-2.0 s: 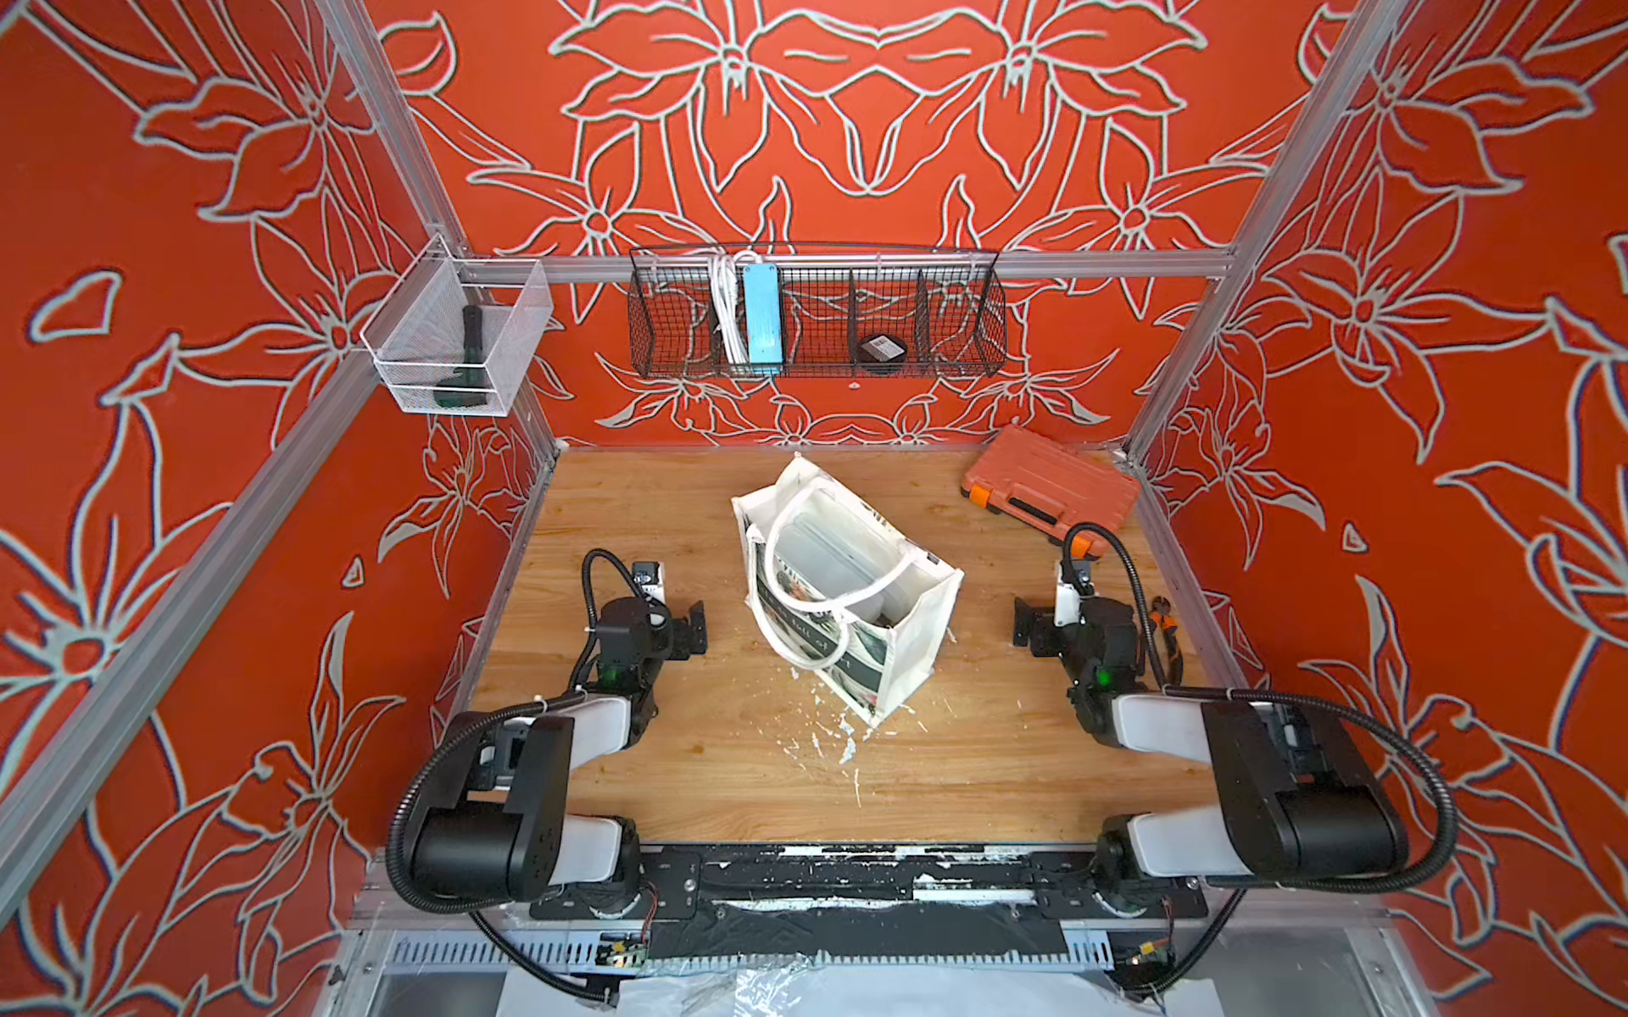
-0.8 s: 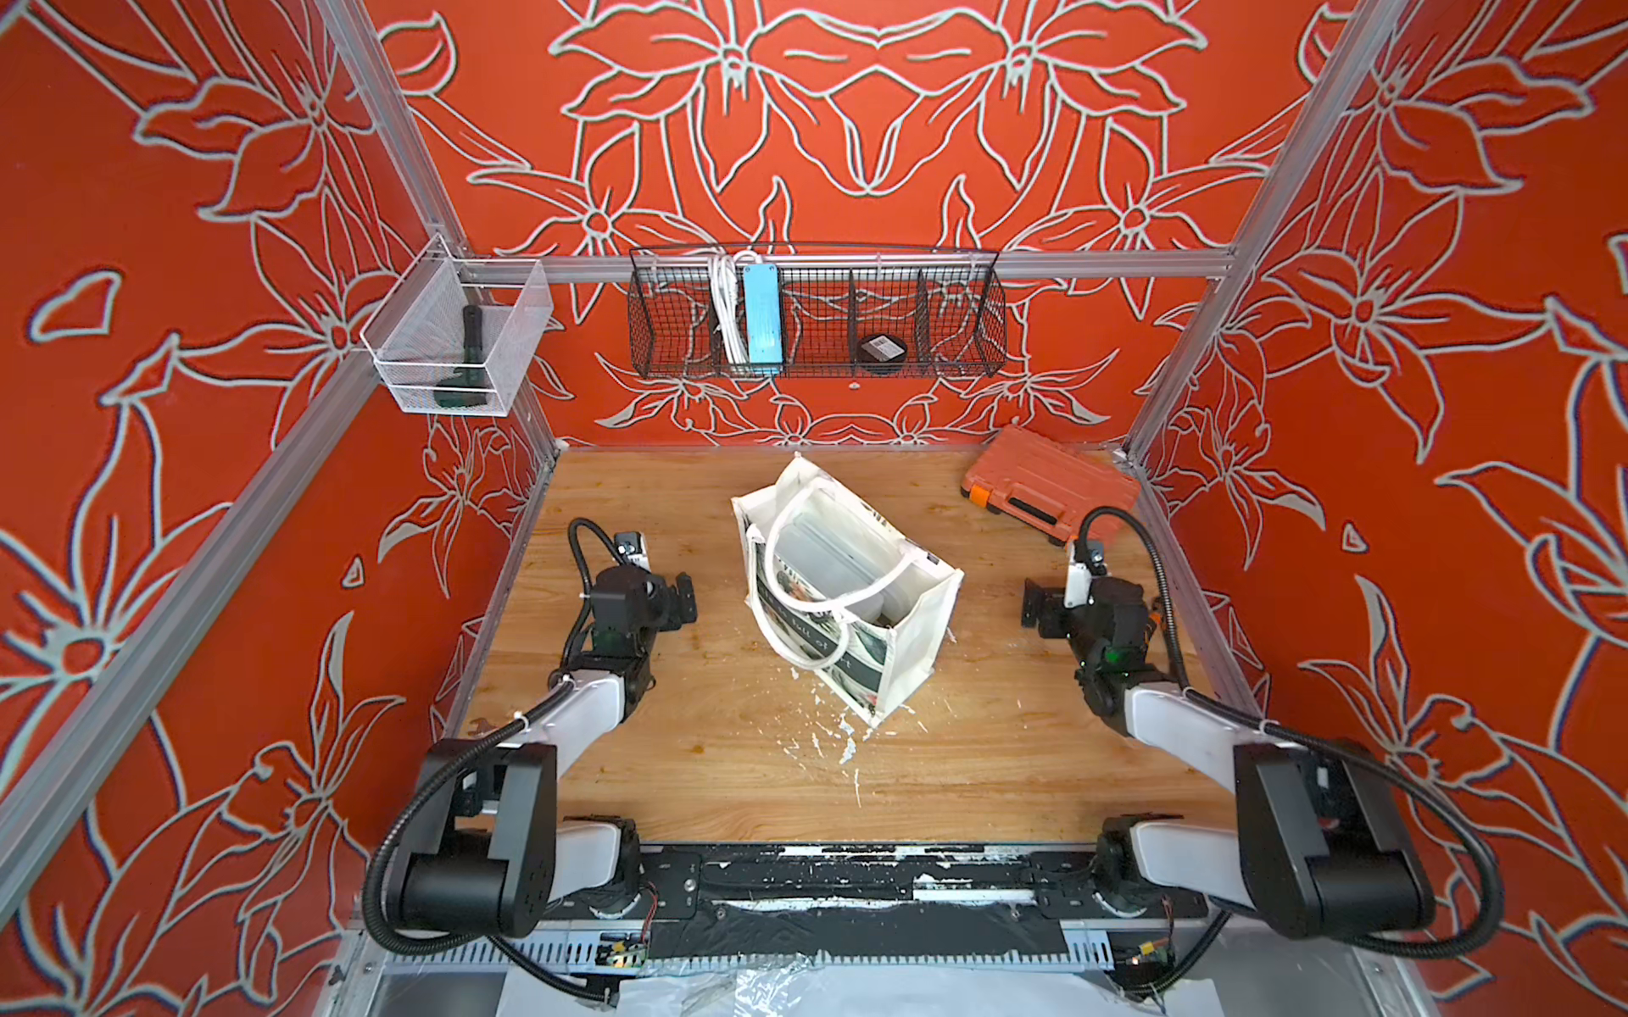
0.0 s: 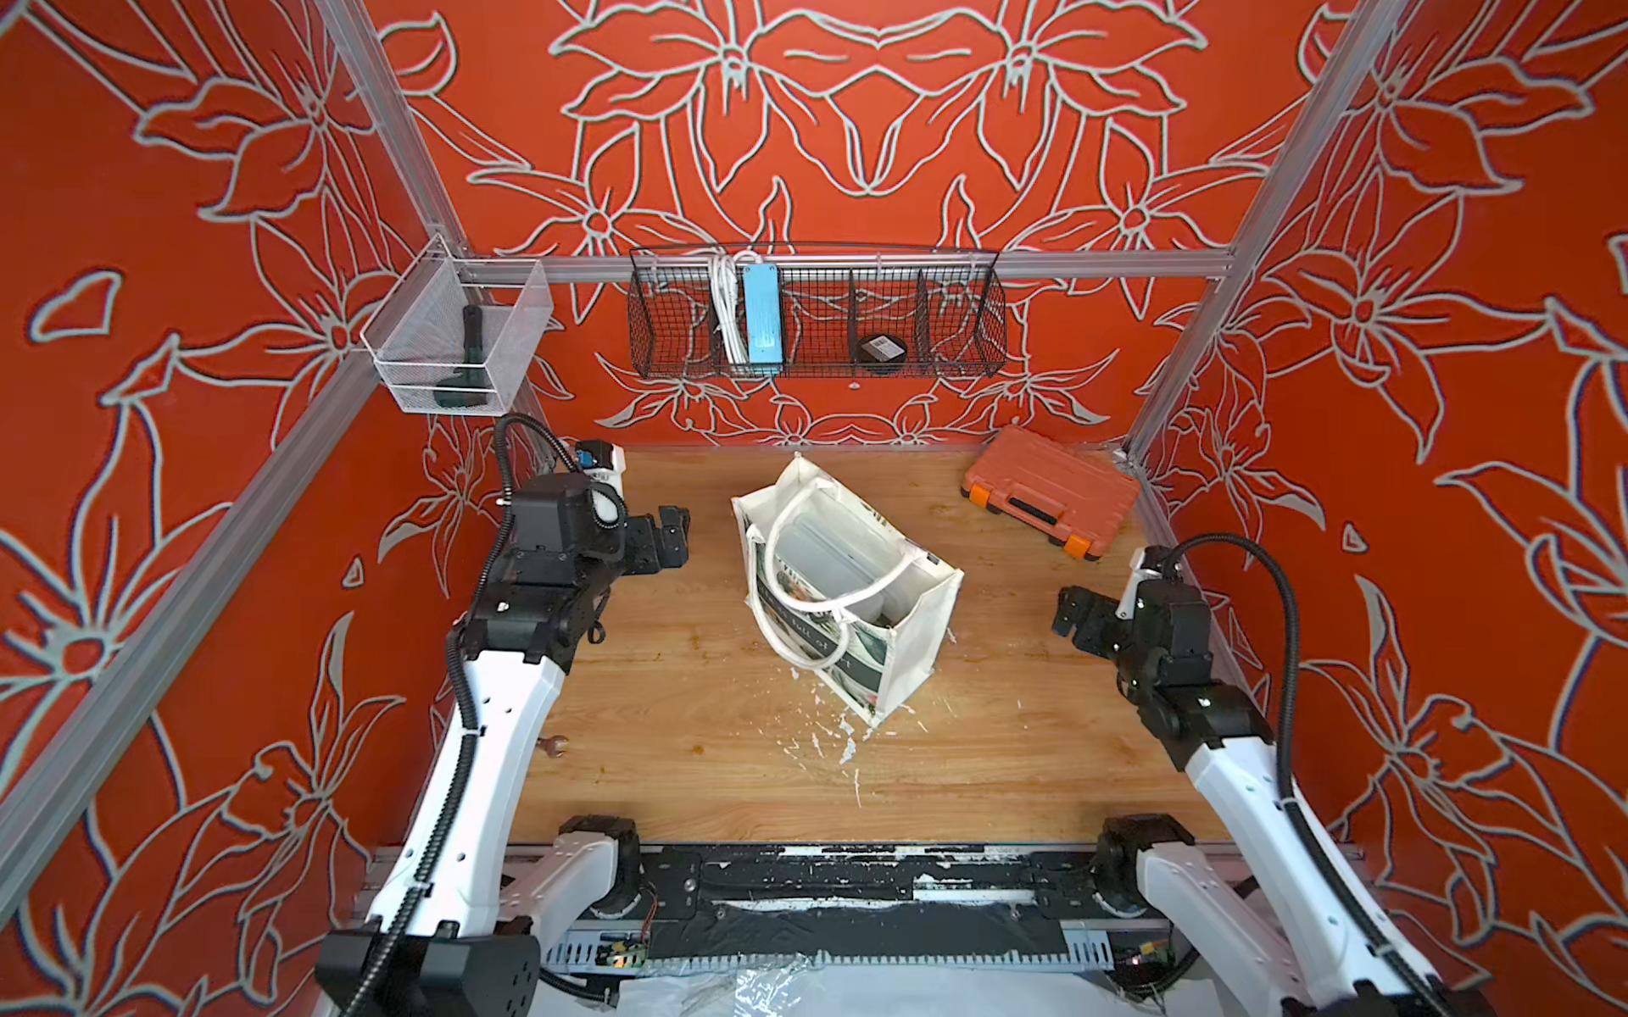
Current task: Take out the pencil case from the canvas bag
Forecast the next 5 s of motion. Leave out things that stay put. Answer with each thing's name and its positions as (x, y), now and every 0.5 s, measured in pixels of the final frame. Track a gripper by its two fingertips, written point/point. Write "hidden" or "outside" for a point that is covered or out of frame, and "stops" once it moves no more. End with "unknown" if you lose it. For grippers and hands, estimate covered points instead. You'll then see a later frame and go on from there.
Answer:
robot's left gripper: (618, 522)/(685, 511) (720, 577)/(770, 585) (744, 595)/(790, 605) (760, 580)/(795, 580) (779, 570)/(783, 570) (796, 490)/(800, 489) (840, 446)/(879, 433) (880, 417)/(934, 403) (871, 418)/(935, 418) (861, 368)/(931, 372) (817, 391)/(891, 397)
robot's right gripper: (1063, 592)/(1128, 615) (1066, 626)/(1130, 654) (1061, 635)/(1124, 662) (1064, 639)/(1128, 667) stops

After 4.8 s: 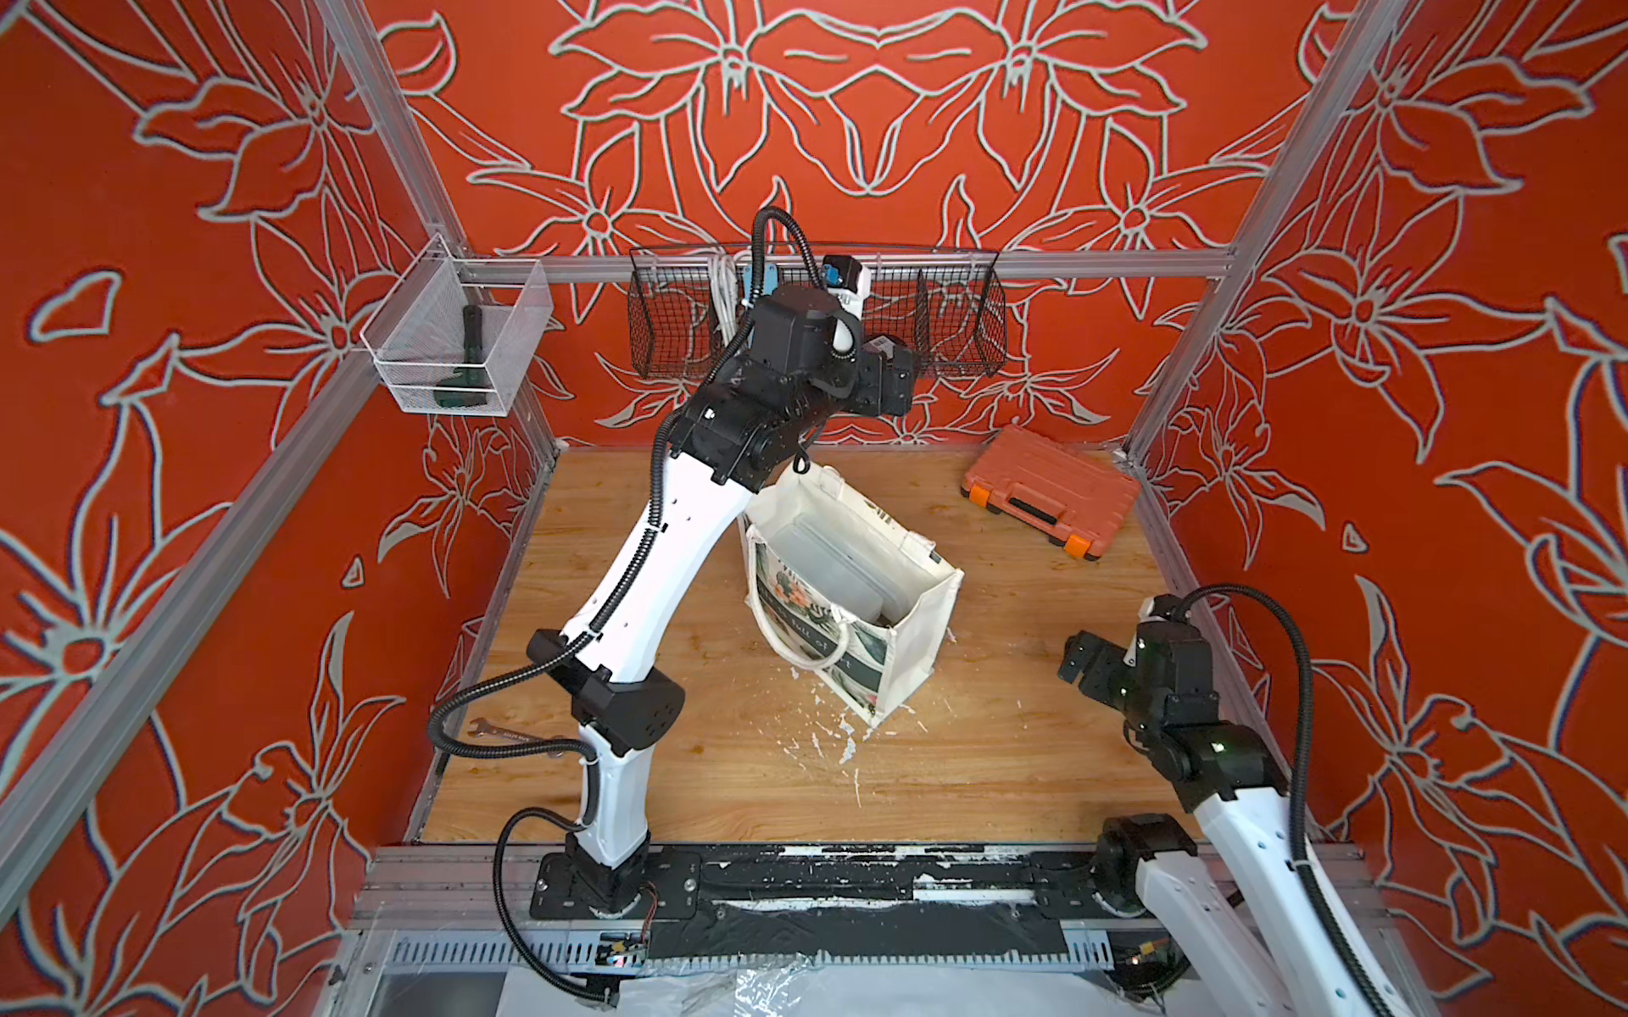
cream canvas bag: (850, 592) (850, 592) (849, 592) (842, 590) (817, 581) (802, 575) (804, 575) (806, 575) (805, 575) (798, 575) (789, 575)
pale blue pencil case: (827, 570) (827, 570) (827, 572) (823, 577) (789, 566) (768, 559) stops
robot's left gripper: (842, 351)/(916, 354) (782, 458)/(855, 468) (771, 576)/(838, 588) (799, 584)/(800, 584) (751, 532)/(756, 533) (703, 499)/(770, 502) (692, 569)/(761, 557) (699, 605)/(765, 589) (713, 603)/(760, 592) (732, 596)/(738, 595) (721, 589)/(727, 588)

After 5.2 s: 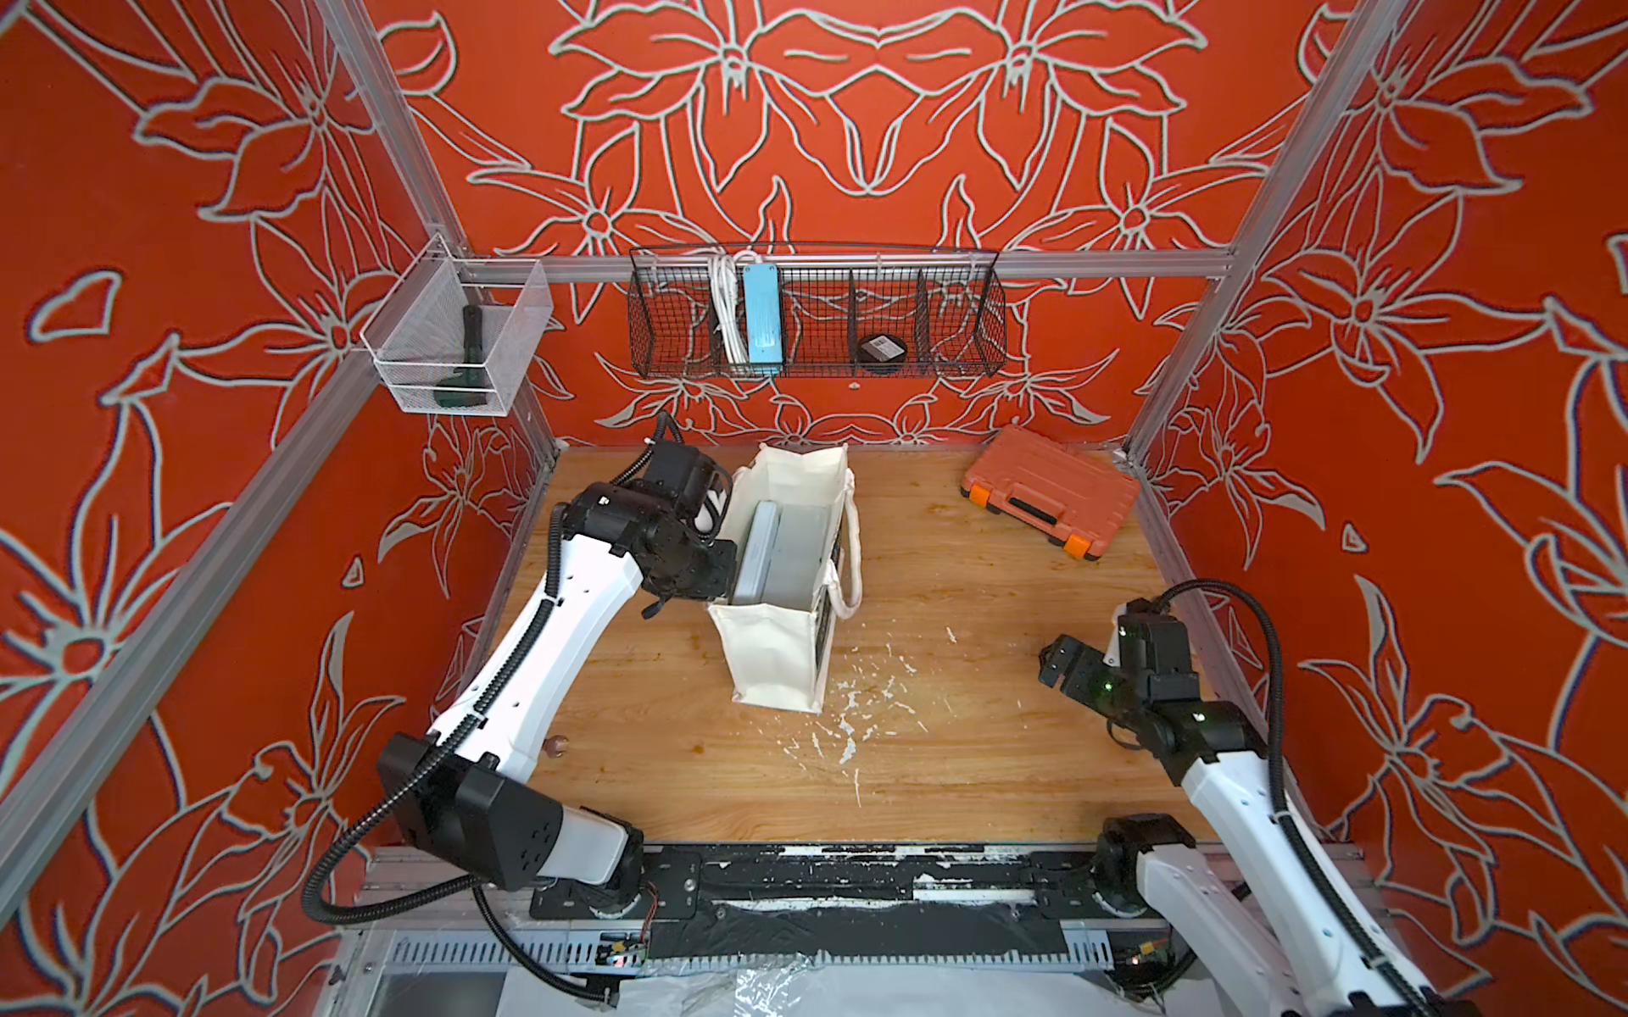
cream canvas bag: (786, 575) (780, 572) (778, 569) (780, 565) (784, 565) (786, 573) (791, 586) (791, 598) stops
pale blue pencil case: (758, 557) (756, 555) (756, 551) (759, 547) (766, 546) (774, 551) (775, 561) (774, 573) (775, 578) stops
robot's left gripper: (713, 583)/(719, 583) (705, 566)/(711, 567) (701, 555)/(707, 556) (701, 548)/(708, 550) (705, 537)/(710, 538) (705, 519)/(710, 521) (695, 534)/(701, 536) (713, 551)/(718, 553) (718, 562)/(724, 563) (719, 567)/(724, 569) (733, 580)/(739, 581)
robot's right gripper: (1042, 654)/(1101, 686) (997, 626)/(1053, 652) (899, 600)/(954, 616) (836, 567)/(893, 583) (811, 576)/(855, 592) (842, 616)/(853, 621) (869, 652)/(883, 657) (866, 650)/(902, 659) (838, 633)/(885, 643) (779, 642)/(836, 649) (769, 623)/(824, 638)

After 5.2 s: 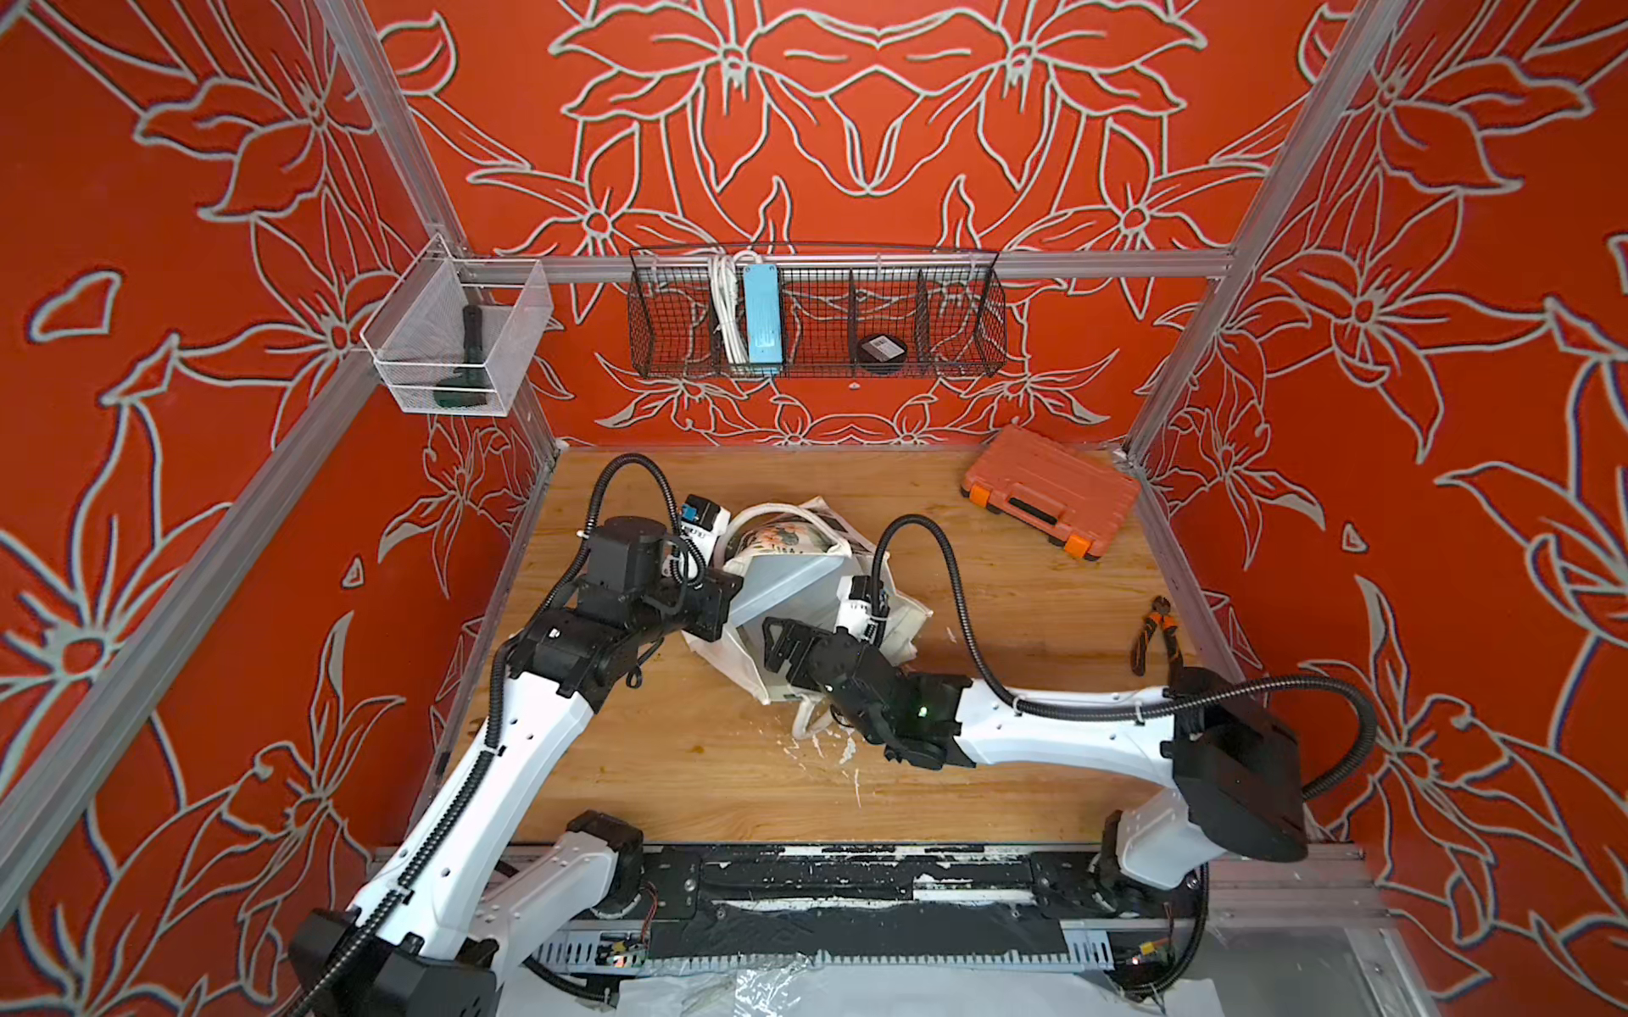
cream canvas bag: (799, 608) (799, 608) (799, 608) (799, 608) (798, 608) (795, 607) (786, 604) (768, 603) (748, 601) stops
pale blue pencil case: (784, 590) (786, 590) (786, 590) (786, 590) (782, 590) (778, 594) (777, 602) (783, 609) (798, 609) (832, 595) (866, 573)
robot's left gripper: (735, 580)/(740, 582) (736, 581)/(742, 583) (737, 582)/(743, 584) (742, 585)/(747, 587) (743, 588)/(748, 590) (737, 585)/(742, 587) (721, 578)/(726, 579) (703, 571)/(708, 571) (677, 565)/(683, 565) (656, 561)/(661, 560) (660, 568)/(665, 567)
robot's right gripper: (765, 623)/(818, 639) (762, 597)/(806, 620) (760, 587)/(792, 610) (756, 582)/(777, 602) (754, 586)/(765, 596) (760, 596)/(773, 603) (767, 611)/(781, 615) (778, 622)/(792, 624) (795, 626)/(808, 626) (825, 614)/(839, 614) (869, 595)/(883, 597)

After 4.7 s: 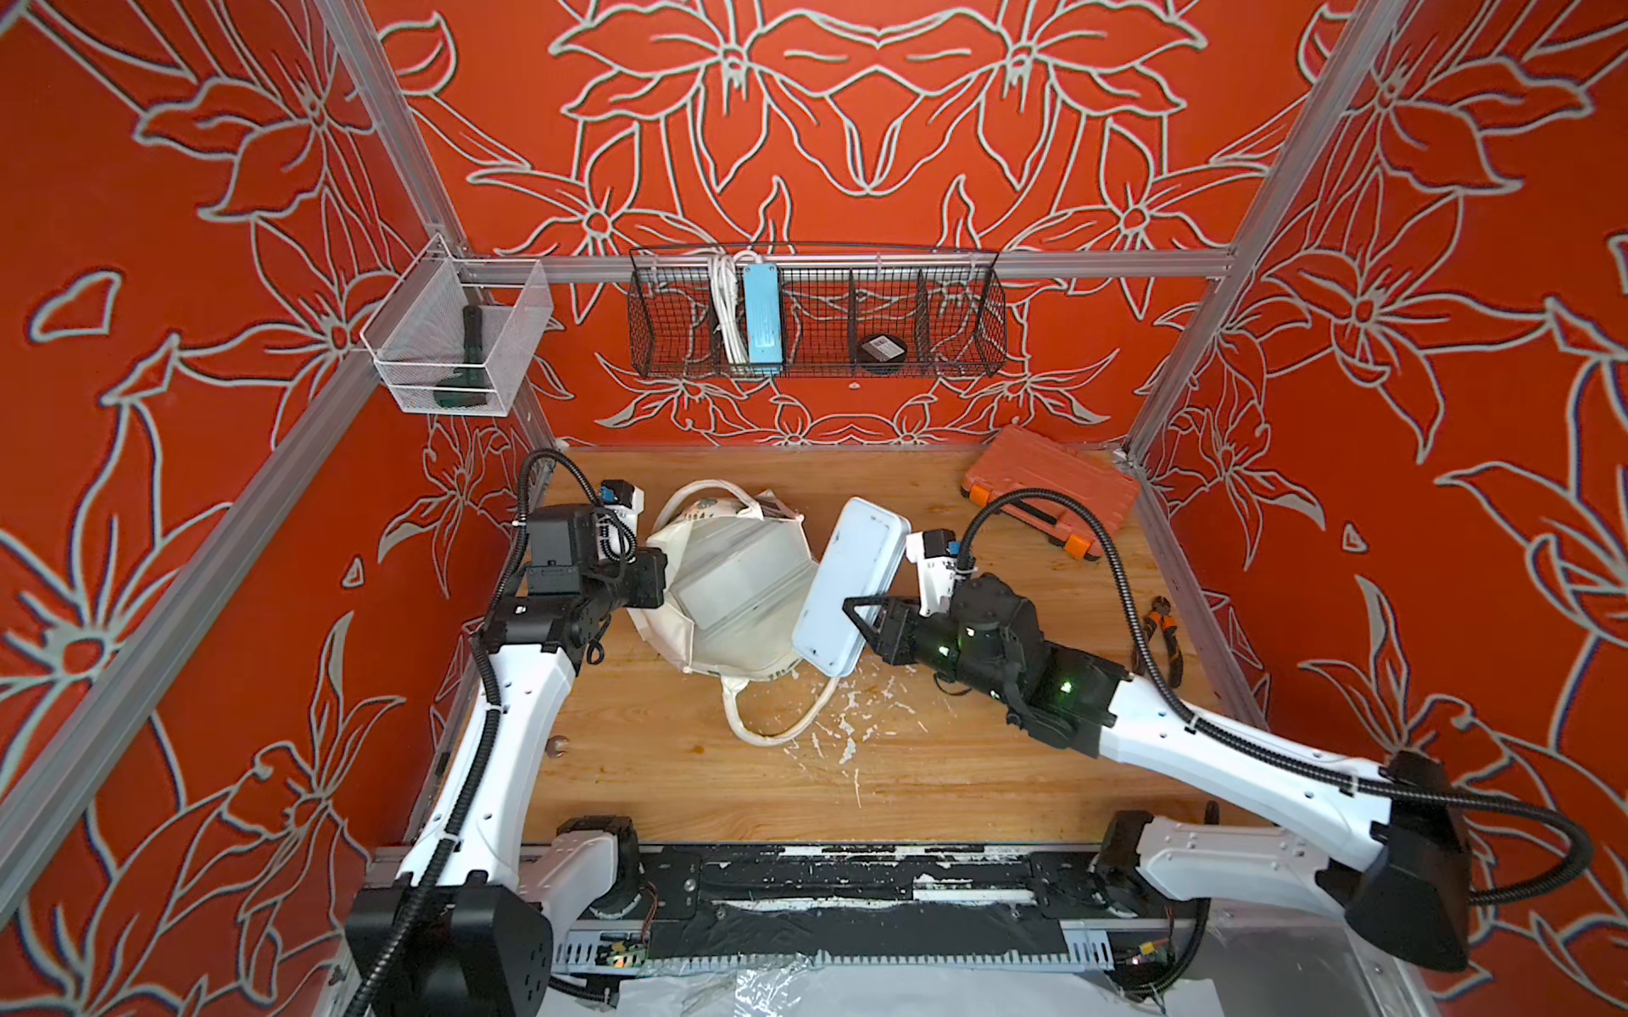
pale blue pencil case: (850, 587) (878, 563) (906, 539) (900, 525) (894, 511) (890, 511) (887, 514) (883, 518) stops
robot's left gripper: (656, 559)/(661, 559) (664, 575)/(669, 574) (667, 582)/(672, 582) (665, 597)/(670, 597) (665, 598)/(670, 598) (665, 600)/(670, 599) (666, 600)/(671, 600) (666, 601)/(671, 601) (667, 604)/(672, 603) (667, 603)/(672, 603) (663, 587)/(668, 587)
robot's right gripper: (846, 604)/(859, 605) (884, 583)/(898, 586) (897, 551)/(912, 556) (906, 534)/(921, 541) (887, 515)/(901, 522) (877, 517)/(889, 526) (876, 501)/(886, 511) (882, 514)/(897, 531) (887, 524)/(912, 545) (895, 535)/(929, 563) (888, 551)/(931, 582)

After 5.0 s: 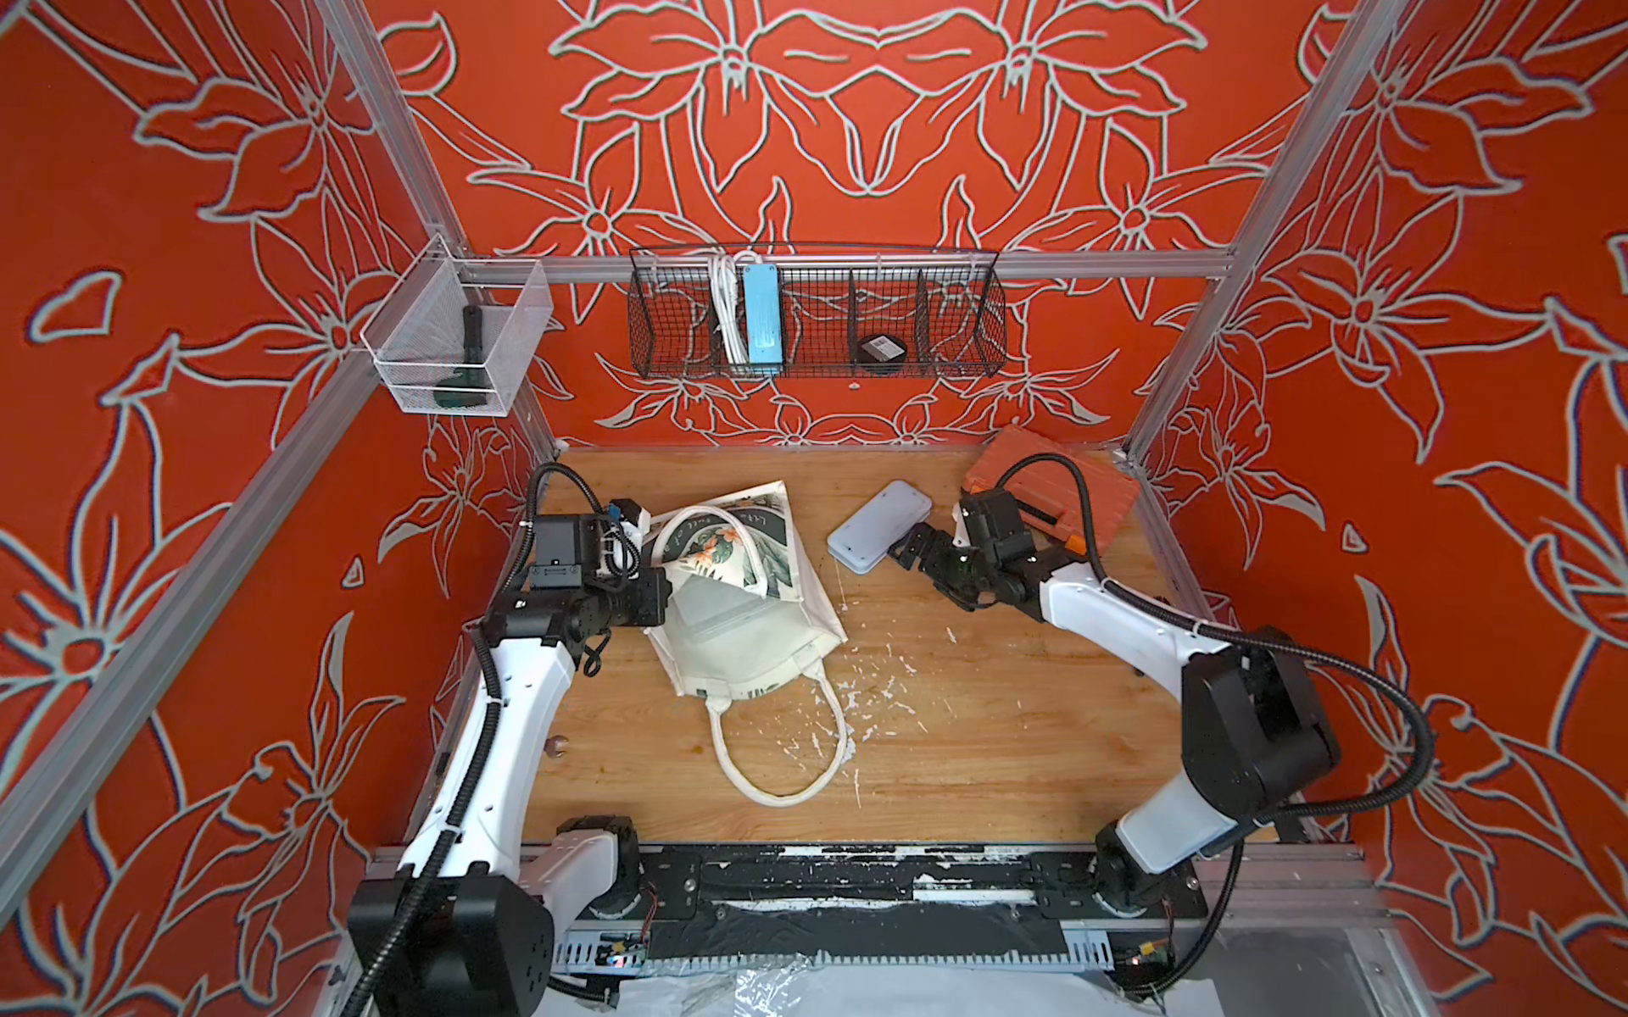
robot's right gripper: (888, 551)/(931, 582) (853, 581)/(899, 600) (822, 614)/(865, 624) (769, 653)/(809, 655) (735, 651)/(773, 658) (734, 651)/(767, 664) (733, 639)/(761, 657) (735, 630)/(759, 651) (742, 628)/(760, 645) (747, 626)/(756, 633) (753, 625)/(762, 631)

